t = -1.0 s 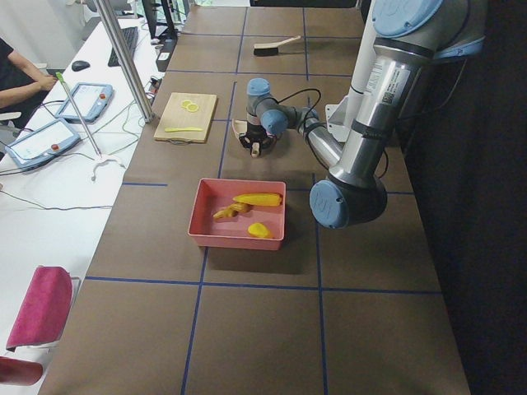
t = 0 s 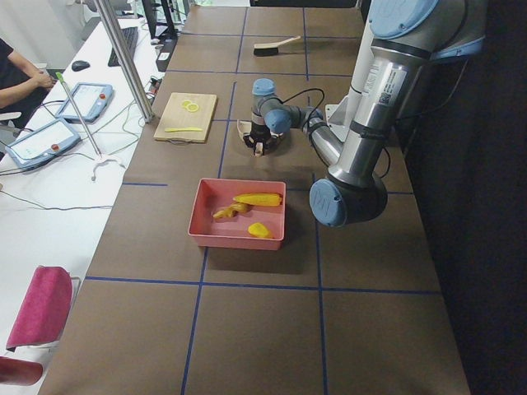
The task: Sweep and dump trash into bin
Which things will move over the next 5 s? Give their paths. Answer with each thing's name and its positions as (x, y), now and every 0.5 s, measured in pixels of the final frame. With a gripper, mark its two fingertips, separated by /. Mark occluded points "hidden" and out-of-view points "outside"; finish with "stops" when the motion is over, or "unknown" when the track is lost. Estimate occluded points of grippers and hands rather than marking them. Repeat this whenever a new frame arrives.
robot's left gripper: (255, 154)/(263, 154) (253, 153)/(267, 154) (247, 152)/(268, 152) (243, 143)/(265, 142) (227, 153)/(247, 148) (213, 201)/(231, 189) (226, 252)/(237, 229) (225, 280)/(230, 251) (225, 288)/(230, 258) (226, 296)/(232, 265) (226, 296)/(232, 266)

